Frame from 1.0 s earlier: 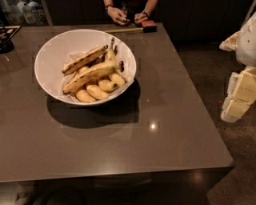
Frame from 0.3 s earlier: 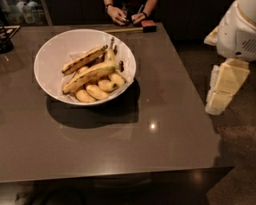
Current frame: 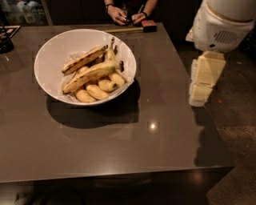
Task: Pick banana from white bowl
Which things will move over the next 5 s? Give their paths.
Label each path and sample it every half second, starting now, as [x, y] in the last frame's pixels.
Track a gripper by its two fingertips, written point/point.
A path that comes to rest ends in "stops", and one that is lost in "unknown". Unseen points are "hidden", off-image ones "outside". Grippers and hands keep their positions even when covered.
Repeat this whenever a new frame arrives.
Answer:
robot gripper: [196, 104]/[187, 39] [179, 99]/[169, 38] [166, 94]/[159, 36] [142, 87]/[137, 34] [126, 83]/[122, 34] [116, 78]/[112, 34] [106, 74]/[102, 34] [104, 76]/[99, 38] [101, 78]/[97, 41] [99, 81]/[95, 46] [98, 85]/[94, 50]

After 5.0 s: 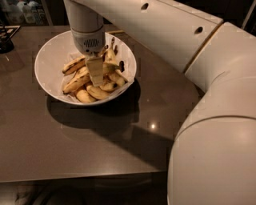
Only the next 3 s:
long yellow banana with dark stem: [93, 74] [93, 74] [92, 76] [93, 80] [96, 78] [101, 76] [102, 78]
robot gripper: [98, 85]/[94, 50] [99, 89]/[95, 56] [98, 89]/[96, 66] [100, 86]/[98, 74] [102, 84]/[100, 72] [107, 84]/[106, 71] [108, 88]/[107, 72]

